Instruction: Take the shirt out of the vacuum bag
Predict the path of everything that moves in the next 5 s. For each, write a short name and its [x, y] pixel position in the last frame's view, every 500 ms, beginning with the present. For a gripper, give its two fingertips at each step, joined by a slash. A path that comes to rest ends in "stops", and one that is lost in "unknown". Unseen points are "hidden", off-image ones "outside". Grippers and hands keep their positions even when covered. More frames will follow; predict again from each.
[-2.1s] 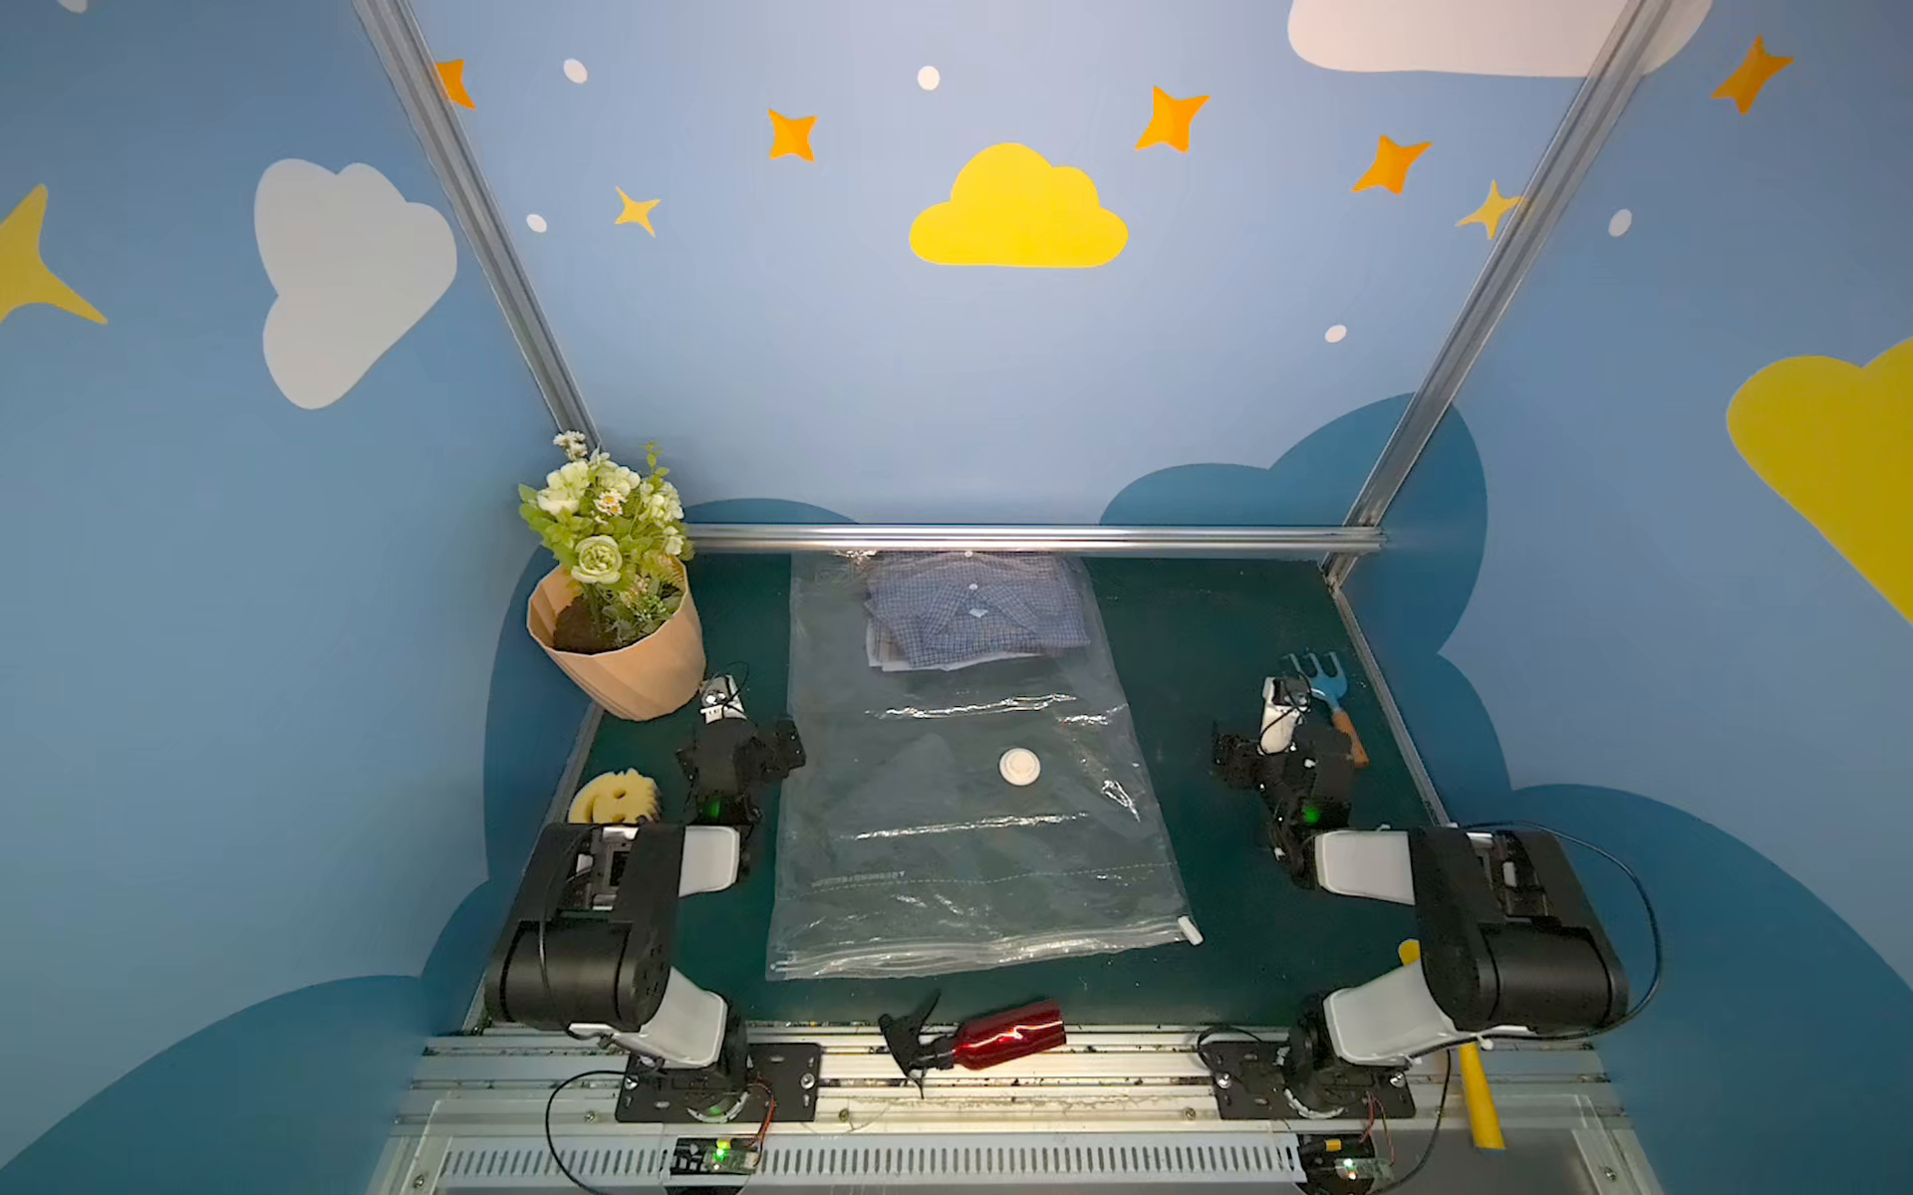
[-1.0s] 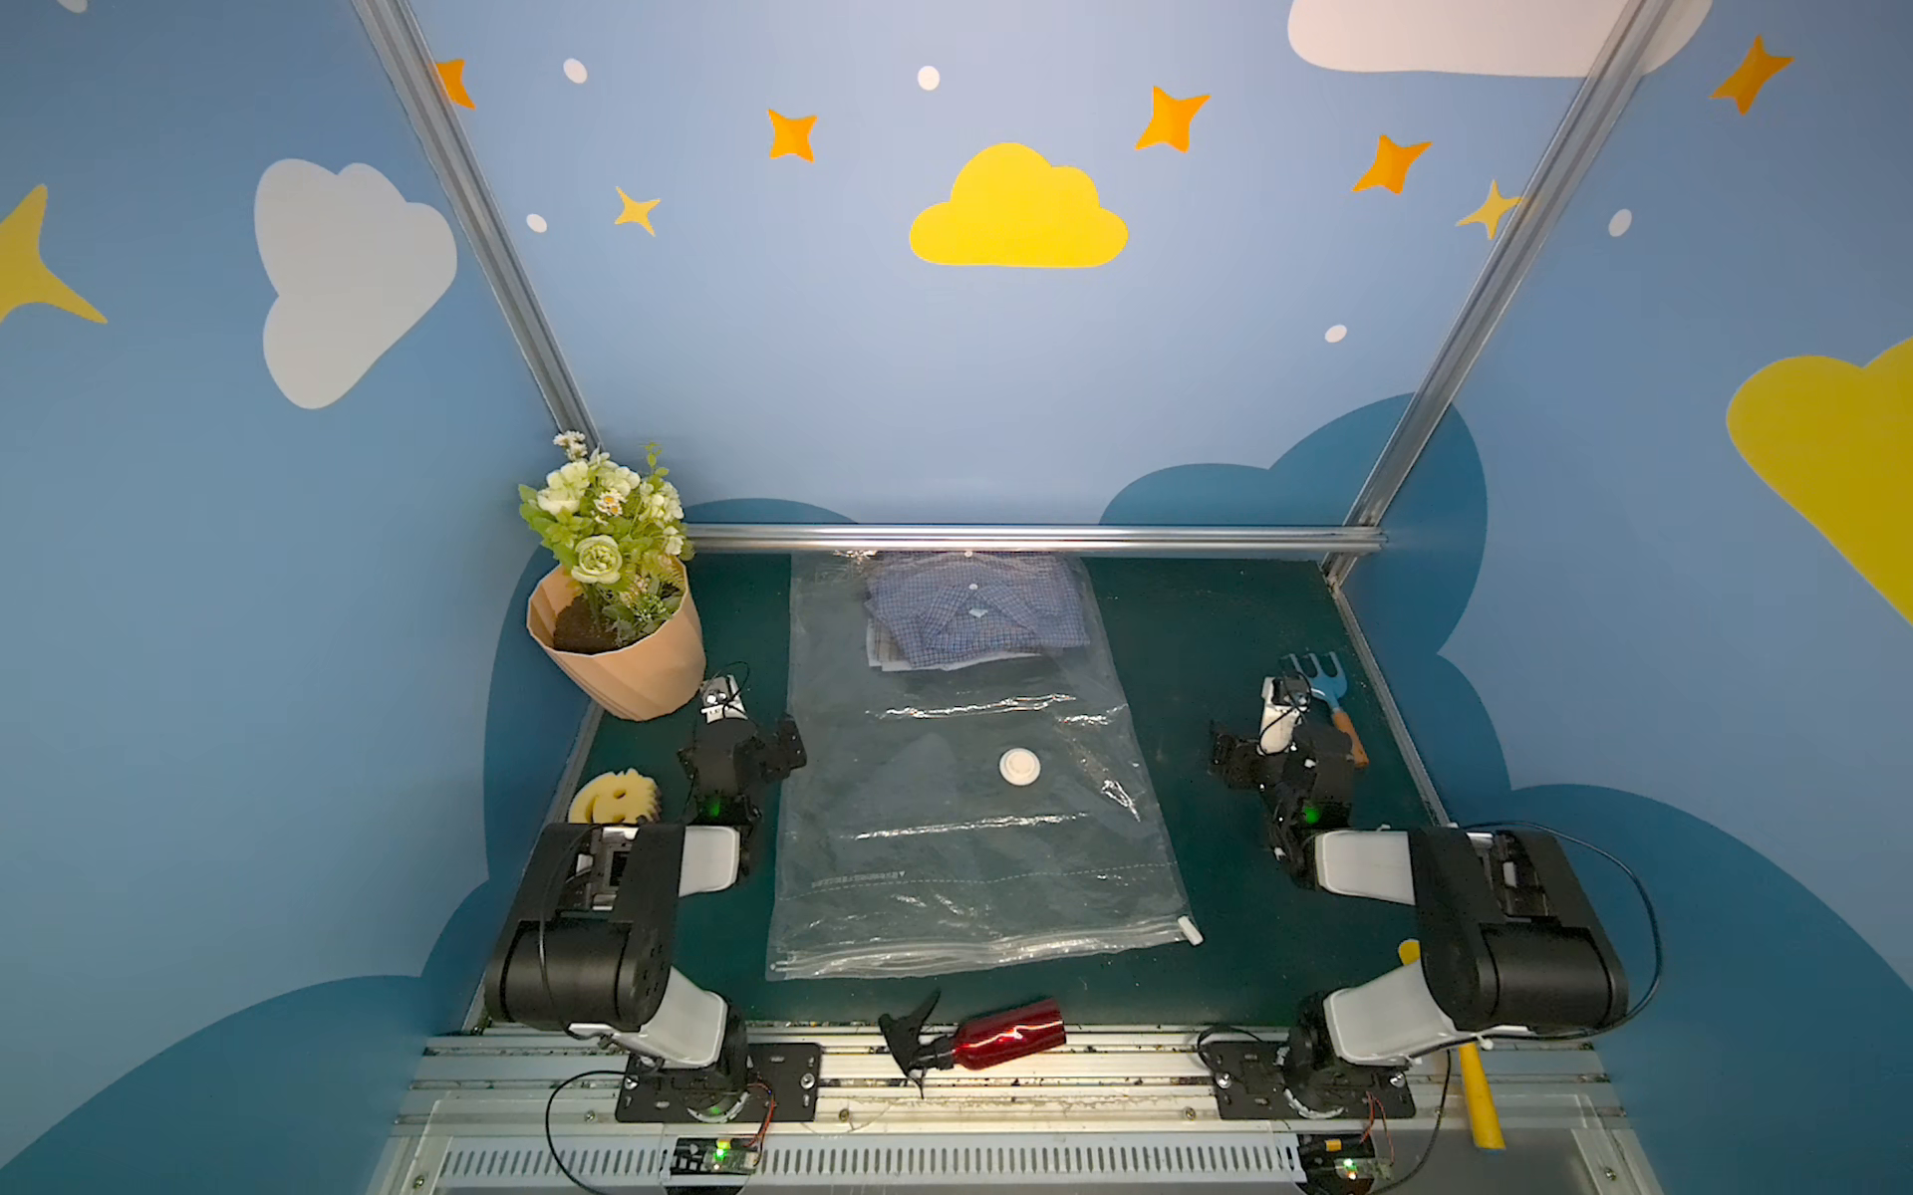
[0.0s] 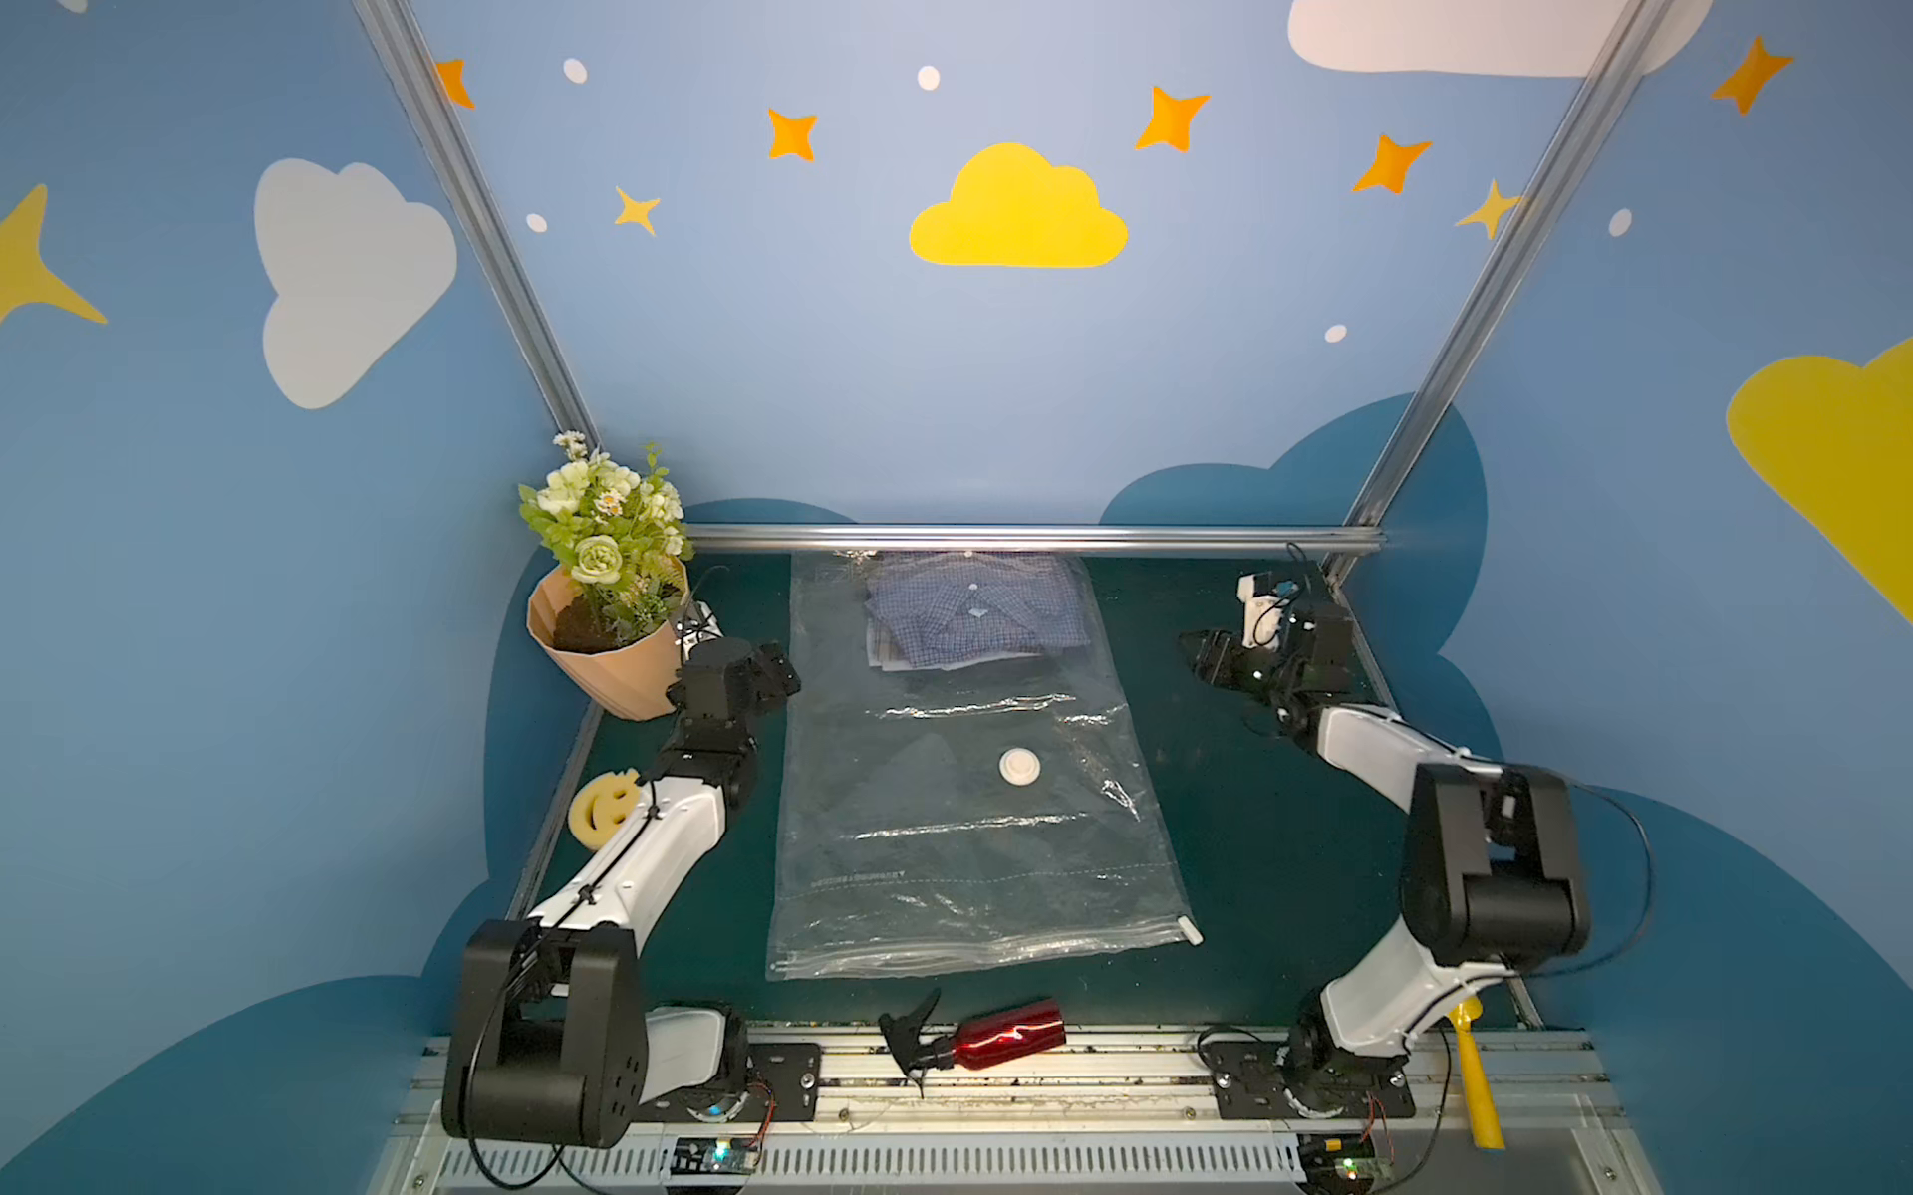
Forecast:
clear plastic vacuum bag: [965, 771] [966, 771] [968, 771] [980, 771] [1003, 771] [1031, 772] [1046, 777] [1046, 777] [1046, 777] [1046, 777] [1018, 771]
folded blue checked shirt: [974, 609] [974, 609] [974, 609] [975, 610] [977, 612] [978, 618] [980, 624] [980, 624] [980, 624] [980, 624] [936, 636]
robot's left gripper: [708, 674]/[770, 645] [770, 715]/[802, 692] [790, 702]/[810, 686] [809, 703]/[809, 703] [832, 711]/[832, 711] [875, 732]/[875, 732] [835, 711]/[870, 673] [802, 686]/[832, 650] [812, 648]/[832, 624] [829, 642]/[830, 642] [788, 680]/[788, 680]
robot's right gripper: [1181, 637]/[1211, 642] [1123, 650]/[1138, 658] [1096, 669]/[1108, 676] [1099, 649]/[1100, 649] [1094, 624]/[1094, 624] [1103, 592]/[1103, 592] [1166, 568]/[1183, 580] [1220, 724]/[1247, 748] [1247, 858]/[1275, 894] [1232, 900]/[1254, 931] [1208, 862]/[1217, 874]

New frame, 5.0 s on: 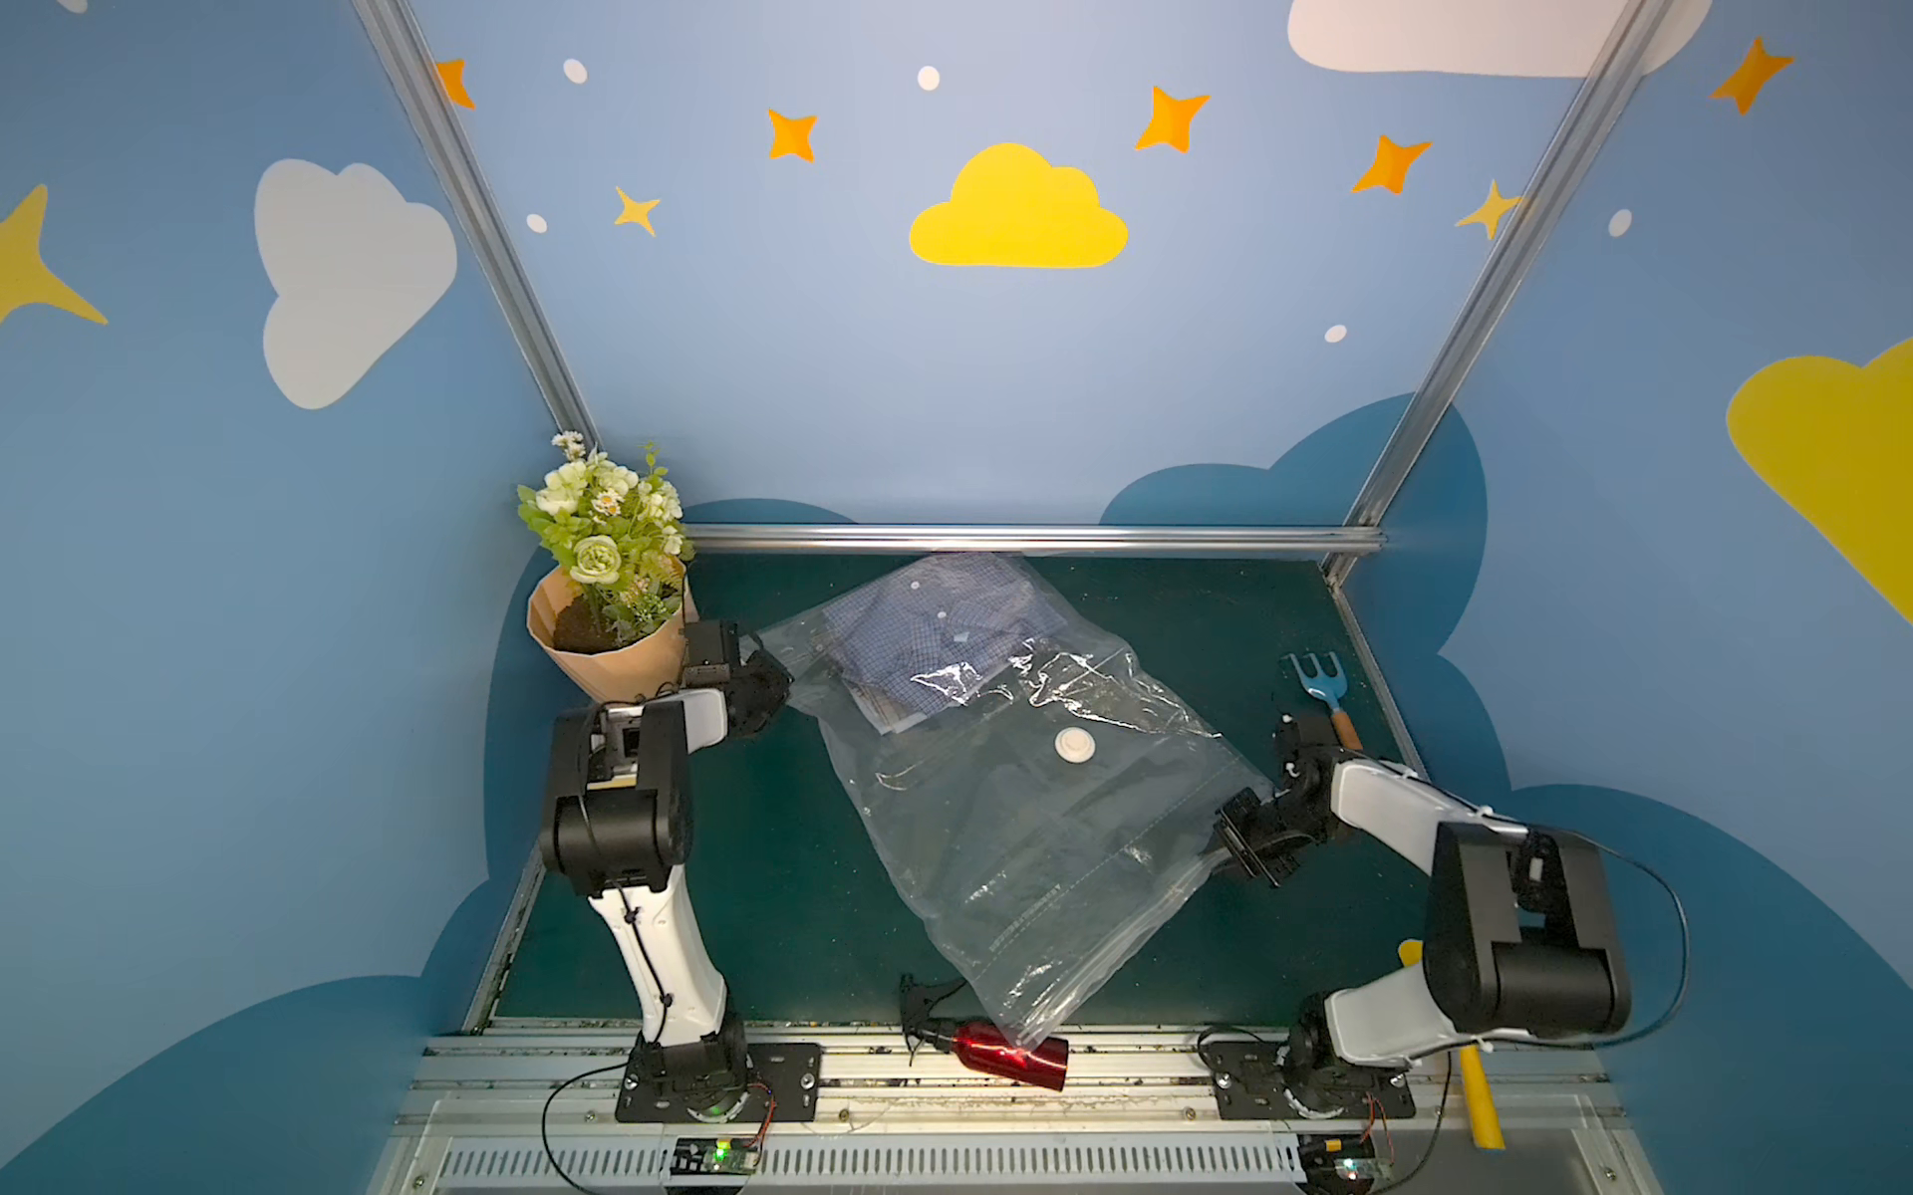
clear plastic vacuum bag: [1016, 771] [1010, 735] [989, 727] stops
folded blue checked shirt: [933, 636] [891, 645] [858, 649] stops
robot's left gripper: [787, 683]/[787, 683] [768, 718]/[768, 718] [735, 760]/[760, 725] [797, 668]/[847, 644] [1110, 746]/[1161, 777] [1158, 806]/[1207, 848] [1157, 814]/[1193, 856] [1147, 807]/[1154, 815] [1124, 744]/[1137, 752] [1165, 821]/[1203, 861] [1163, 825]/[1191, 852]
robot's right gripper: [1205, 856]/[1214, 868] [1178, 733]/[1186, 742] [1164, 689]/[1179, 705] [1241, 673]/[1272, 700] [1296, 702]/[1331, 742] [1302, 708]/[1332, 751] [1297, 711]/[1325, 754] [1276, 729]/[1299, 764] [1198, 740]/[1214, 760] [1274, 732]/[1290, 765] [1273, 730]/[1288, 762]

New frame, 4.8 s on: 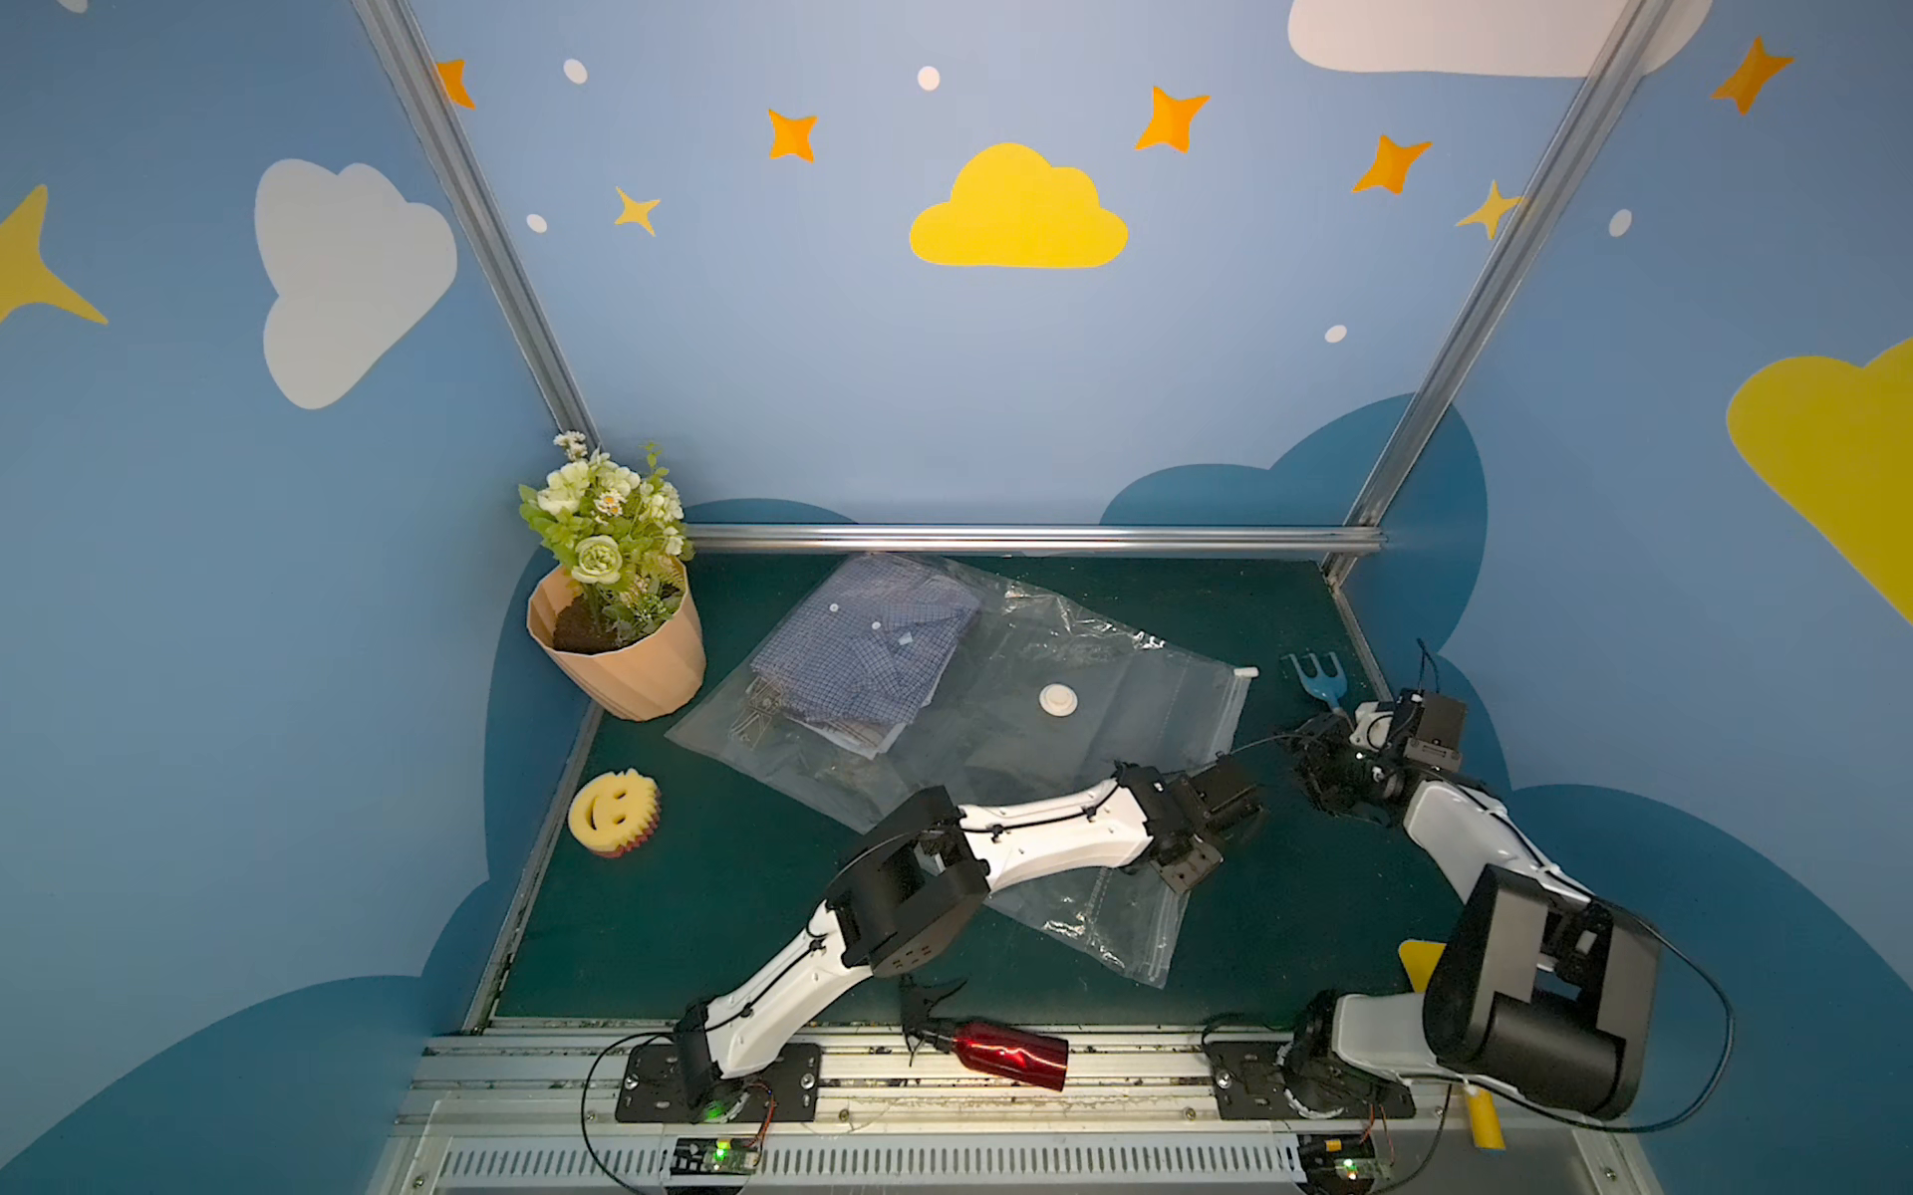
clear plastic vacuum bag: [989, 744] [987, 740] [985, 735] [983, 731] [979, 724] [977, 720] [973, 708] [971, 698] stops
robot's left gripper: [1158, 829]/[1192, 863] [1161, 831]/[1182, 852] [1159, 839]/[1167, 847] [1145, 782]/[1145, 782] [1143, 762]/[1143, 762] [1141, 758]/[1142, 758] [1157, 723]/[1157, 723] [1187, 688]/[1187, 688] [1189, 685]/[1189, 685] [1163, 677]/[1163, 677] [1125, 685]/[1125, 685]
robot's right gripper: [1274, 731]/[1289, 763] [1272, 737]/[1287, 769] [1272, 743]/[1287, 776] [1223, 741]/[1236, 763] [1209, 726]/[1219, 739] [1195, 722]/[1204, 732] [1149, 743]/[1159, 757] [1114, 730]/[1131, 748] [1039, 693]/[1055, 713] [994, 664]/[1007, 685] [1009, 676]/[1017, 698]

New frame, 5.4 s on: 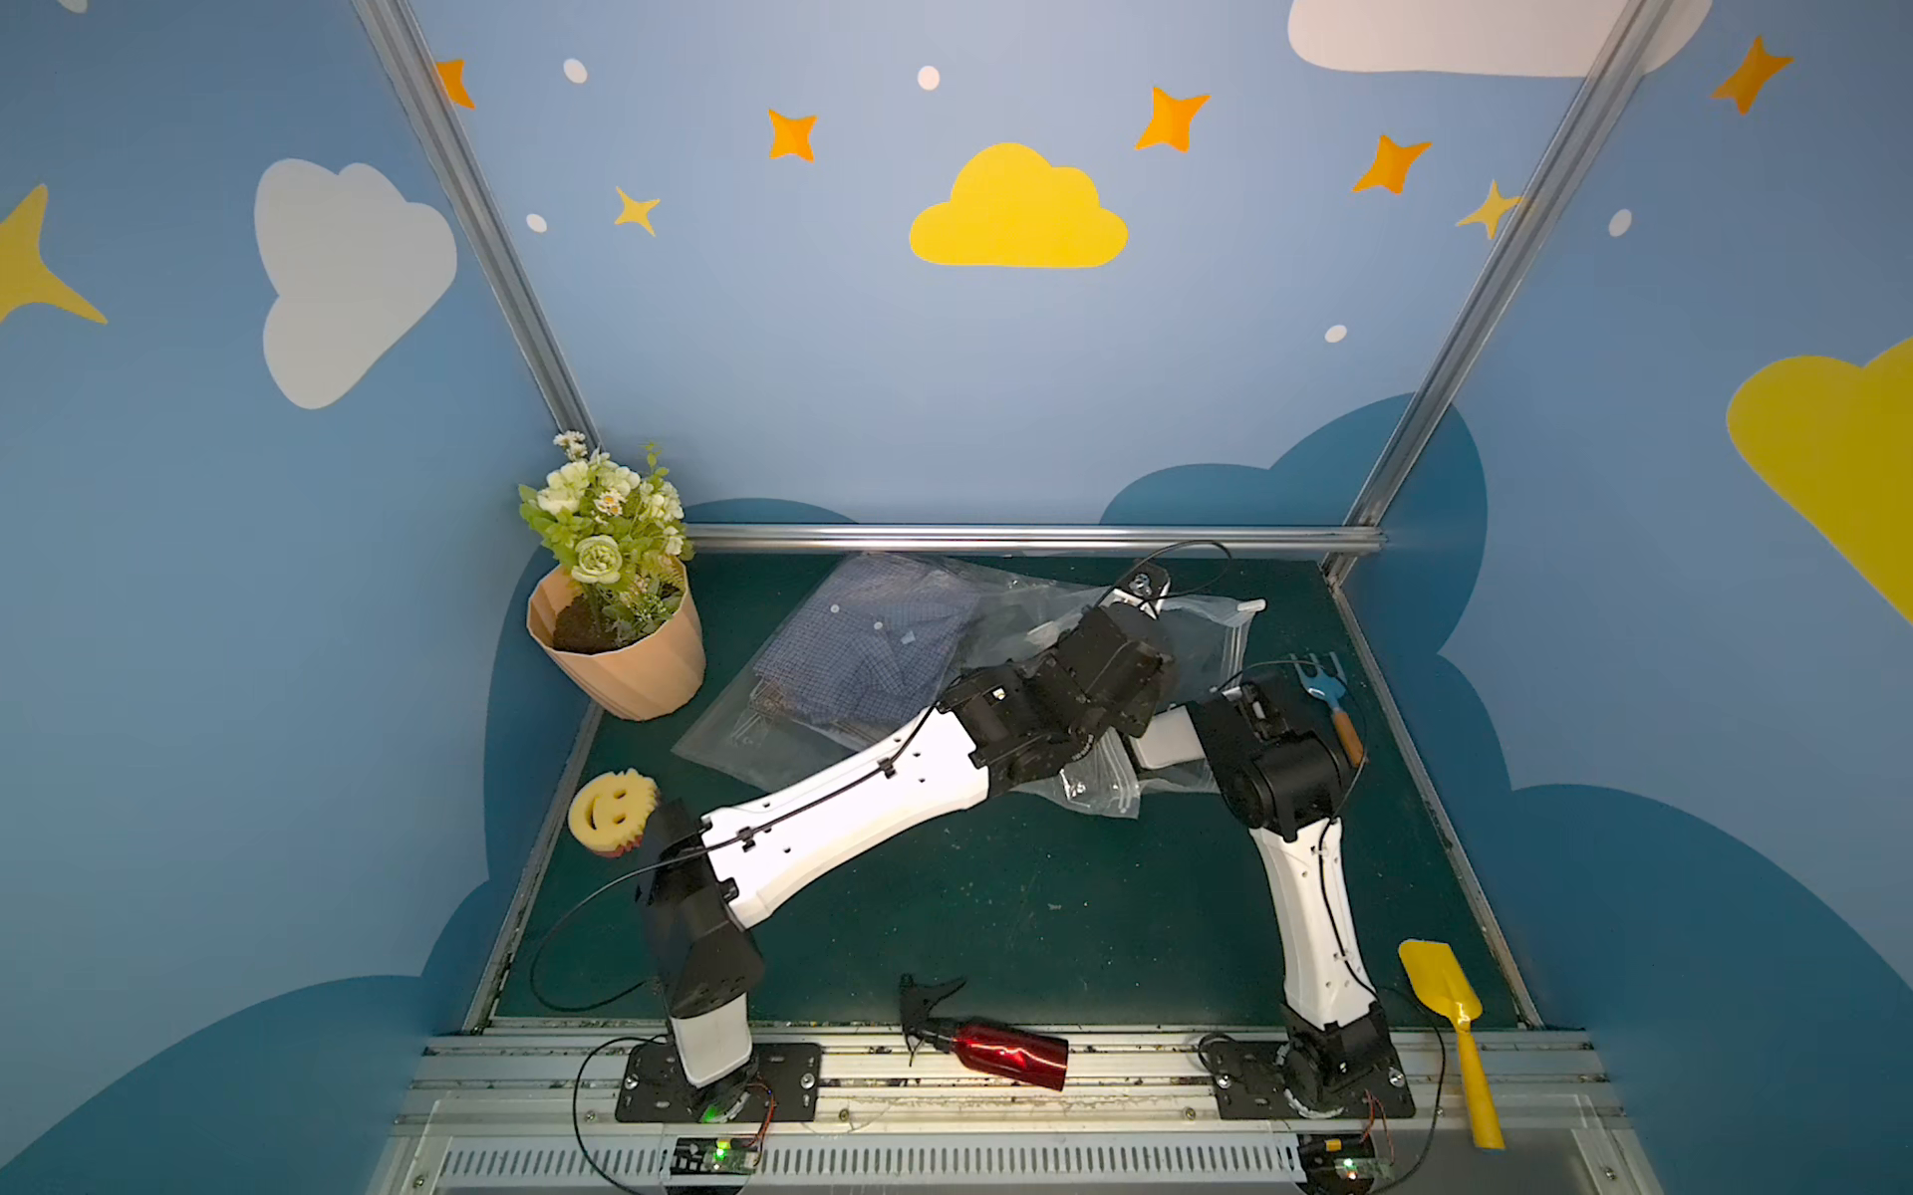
clear plastic vacuum bag: [962, 684] [967, 682] [968, 681] [976, 687] [984, 690] [994, 692] [1007, 700] [1022, 711] [1034, 732] stops
folded blue checked shirt: [867, 651] [870, 649] [875, 648] [876, 648] [876, 648] [879, 650] [894, 659] [915, 672] [965, 696] [1010, 720] [1060, 743]
robot's left gripper: [1132, 652]/[1132, 652] [1169, 647]/[1169, 647] [1174, 654]/[1174, 654] [1130, 647]/[1189, 679] [840, 633]/[860, 627] [749, 730]/[750, 730] [761, 761]/[761, 761] [766, 750]/[767, 750] stops
robot's right gripper: [984, 675]/[993, 699] [942, 656]/[953, 680] [919, 647]/[933, 668] [922, 653]/[924, 657] [924, 653]/[926, 656] [934, 658]/[937, 661] [951, 666]/[954, 669] [977, 678]/[980, 681] [1026, 706]/[1029, 710] [1071, 730]/[1074, 735] [1116, 751]/[1119, 755]

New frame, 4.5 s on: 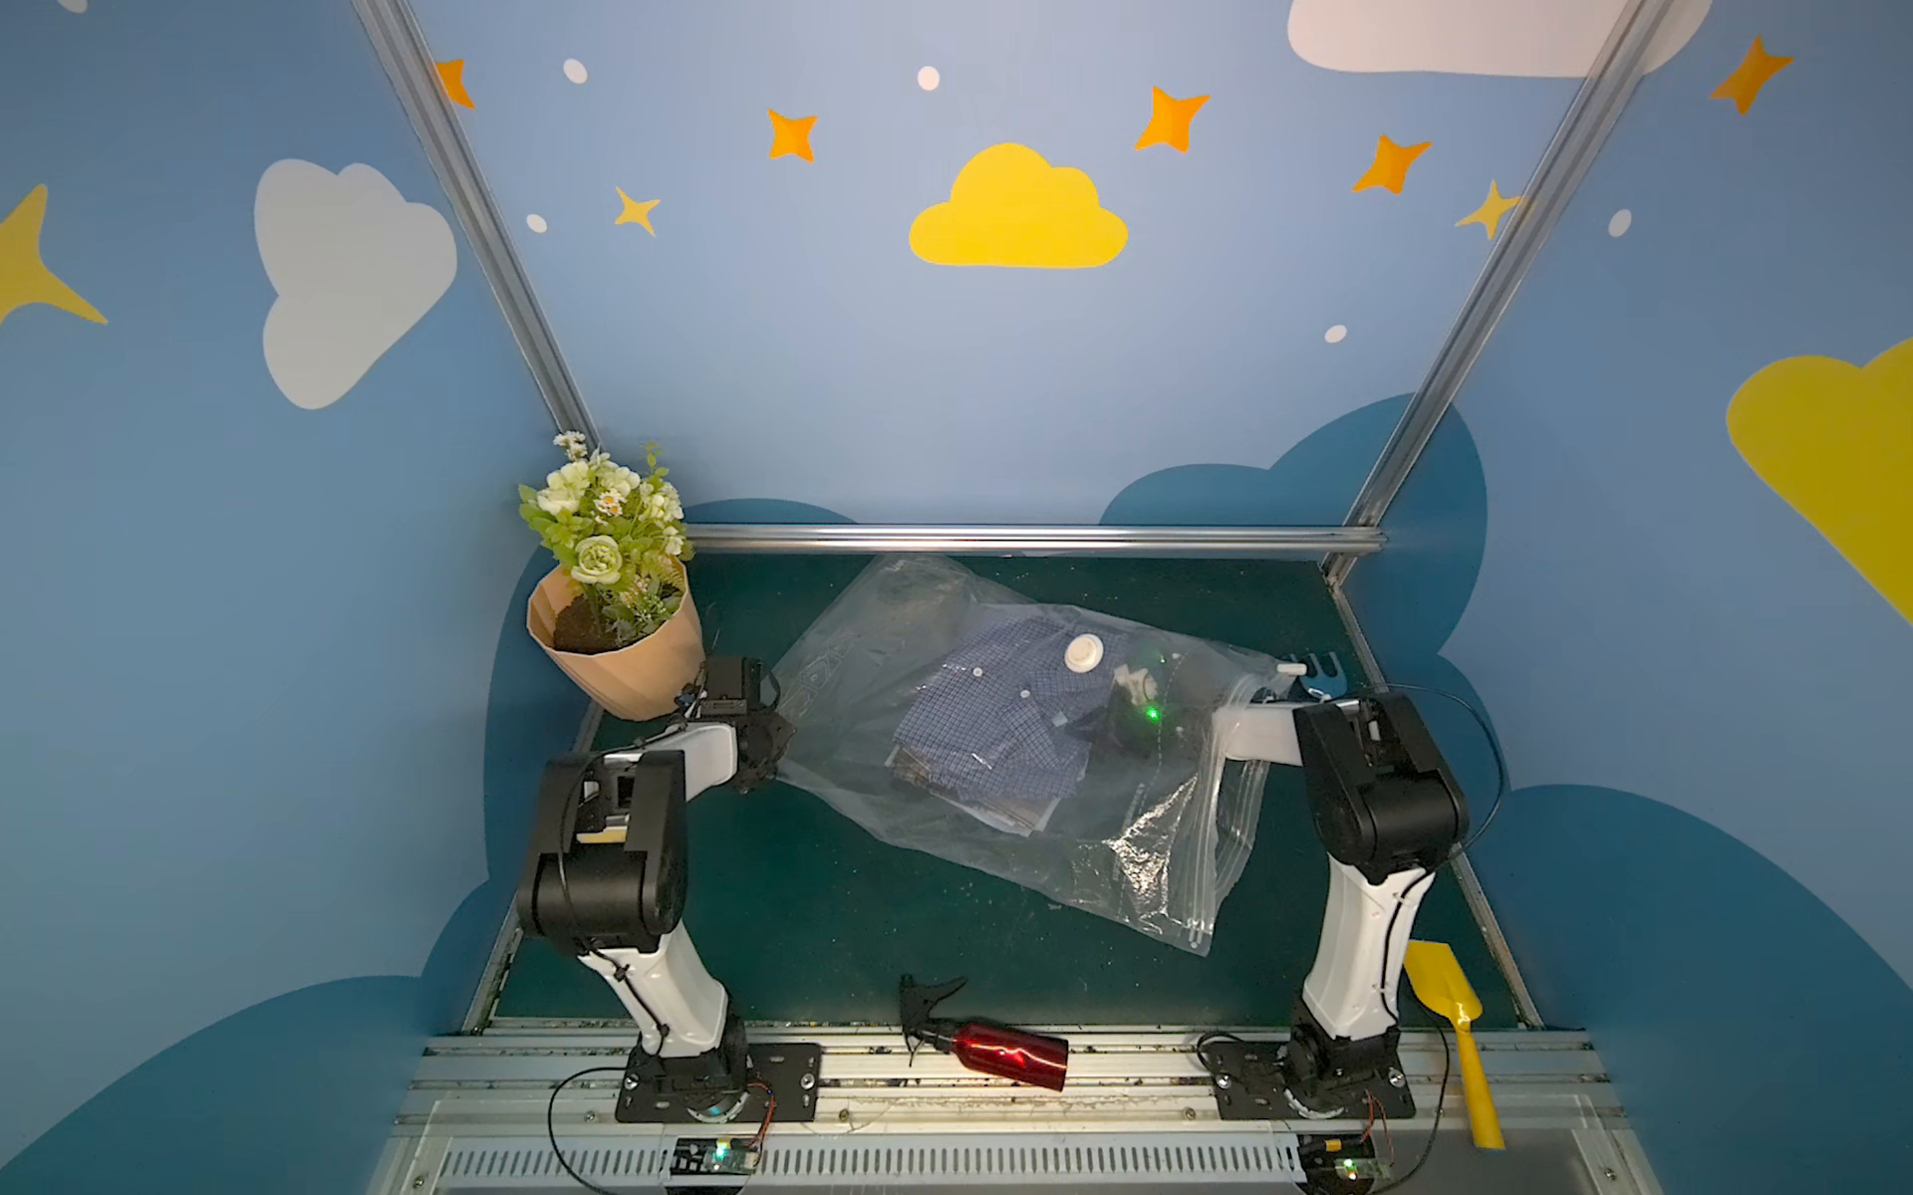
clear plastic vacuum bag: [1034, 744] [1034, 747] [1035, 750] [1038, 755] [1043, 762] [1043, 765] [1037, 765] [1037, 765] [1032, 757] [1019, 745] [975, 725]
folded blue checked shirt: [1010, 720] [1060, 743] [1107, 764] [1136, 773] [1147, 784] [1145, 789] [1145, 789] [1145, 789] [1135, 784] [1115, 774] [1056, 748]
robot's left gripper: [769, 748]/[769, 748] [769, 748]/[769, 748] [769, 748]/[770, 748] [770, 748]/[770, 748] [770, 748]/[771, 748] [770, 744]/[799, 714] [737, 803]/[776, 754] [756, 809]/[785, 768] [781, 762]/[785, 756] [792, 642]/[792, 642] [749, 592]/[749, 592]
robot's right gripper: [1071, 730]/[1074, 735] [1116, 751]/[1119, 755] [1169, 779]/[1172, 783] [1204, 794]/[1208, 799] [1220, 800]/[1234, 818] [1322, 720]/[1350, 756] [1254, 721]/[1279, 753] [1249, 729]/[1259, 742] [1245, 740]/[1250, 747] [1197, 752]/[1199, 754] [1132, 716]/[1133, 718]

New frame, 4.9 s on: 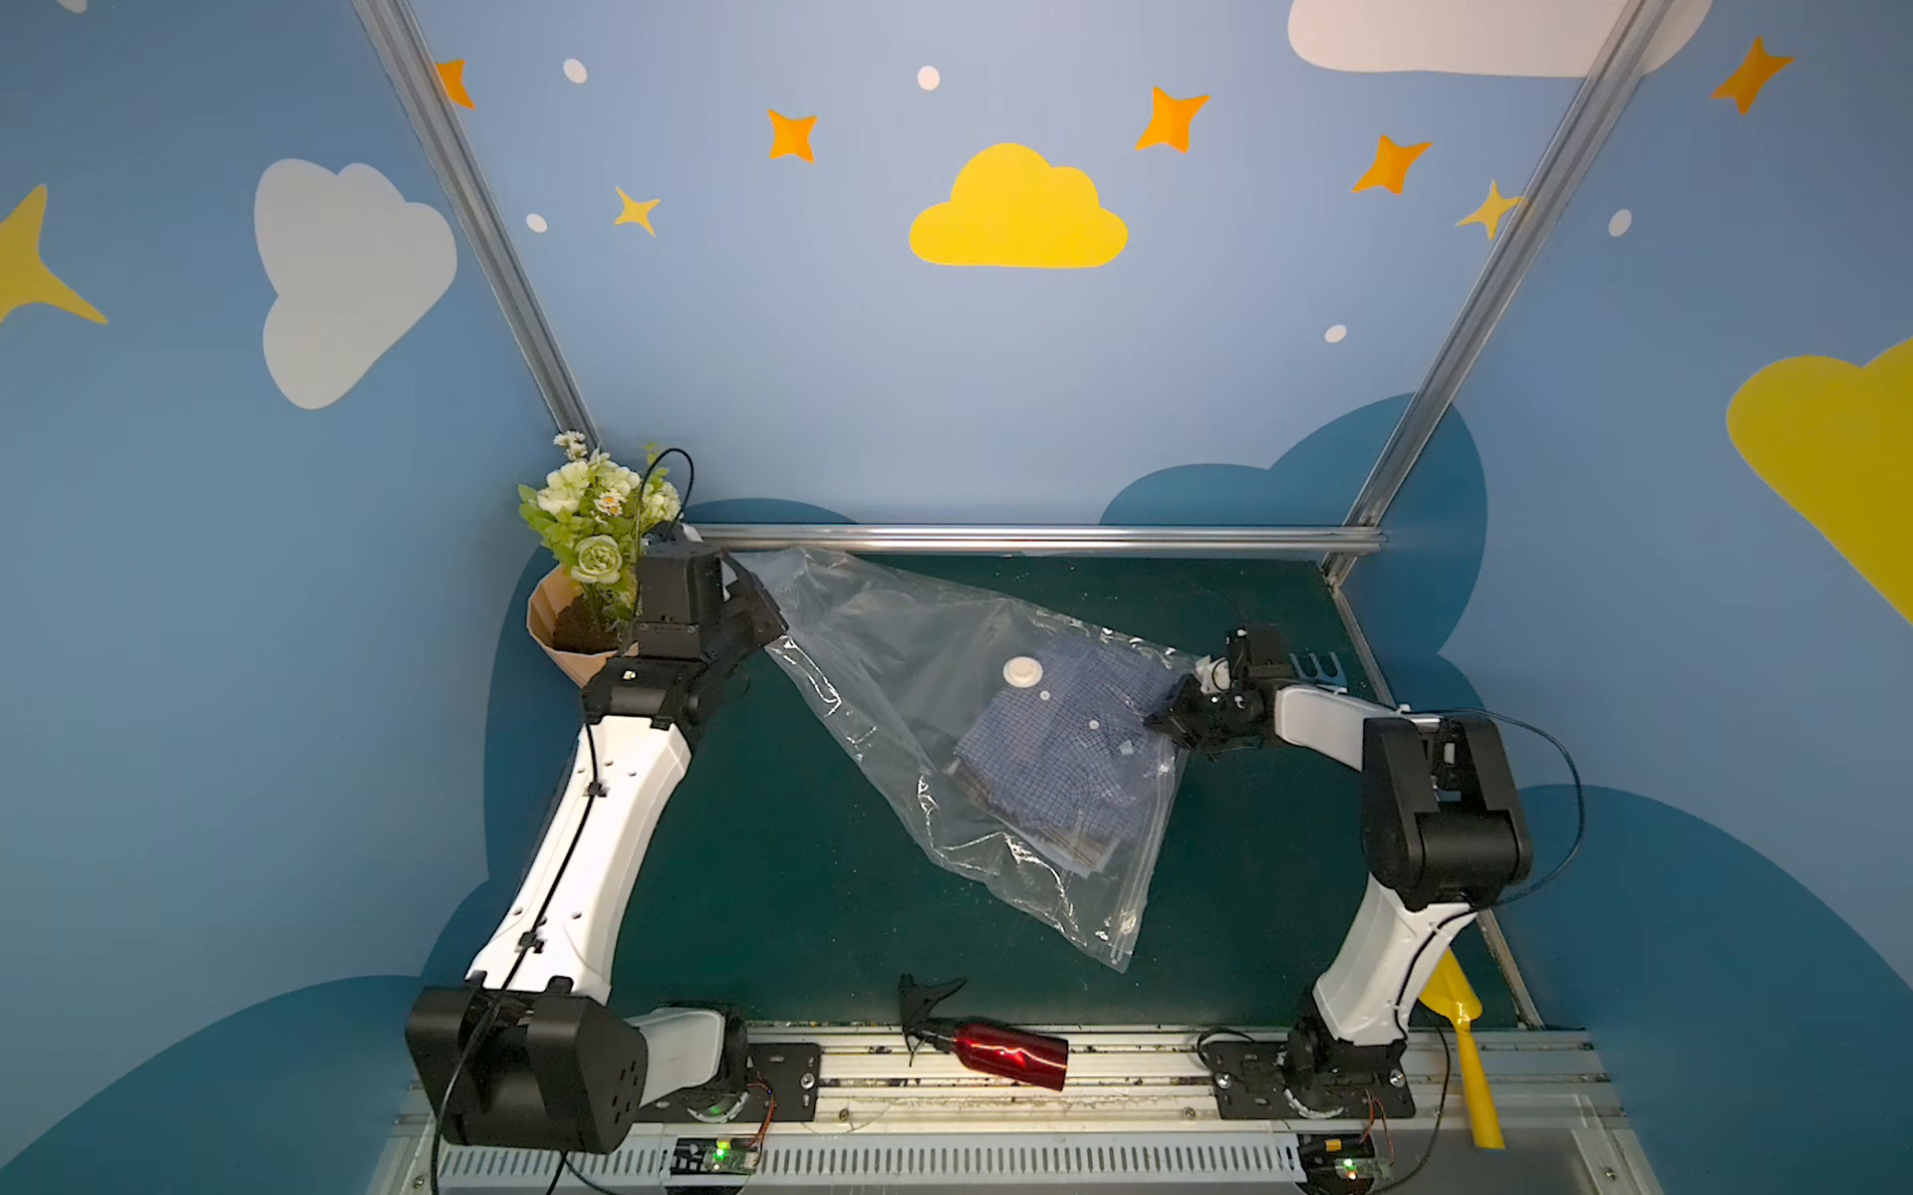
clear plastic vacuum bag: [983, 726] [939, 721] [902, 716] [889, 716] [862, 719] [846, 717] stops
folded blue checked shirt: [1067, 750] [1014, 738] [971, 727] stops
robot's left gripper: [757, 600]/[757, 600] [742, 554]/[742, 554] [680, 594]/[707, 580] [746, 585]/[813, 573] [892, 601]/[956, 607] [1003, 671]/[1063, 681] [1050, 727]/[1104, 753] [1038, 730]/[1075, 752] [1048, 735]/[1059, 742] [1049, 701]/[1051, 702] [1041, 700]/[1042, 701]
robot's right gripper: [1148, 723]/[1150, 725] [1077, 705]/[1077, 706] [1045, 686]/[1045, 686] [1054, 672]/[1059, 677] [1107, 675]/[1119, 686] [1158, 698]/[1170, 711] [1176, 706]/[1191, 725] [1178, 705]/[1190, 721] [1170, 707]/[1180, 720] [1116, 691]/[1125, 703] [1075, 672]/[1085, 684]

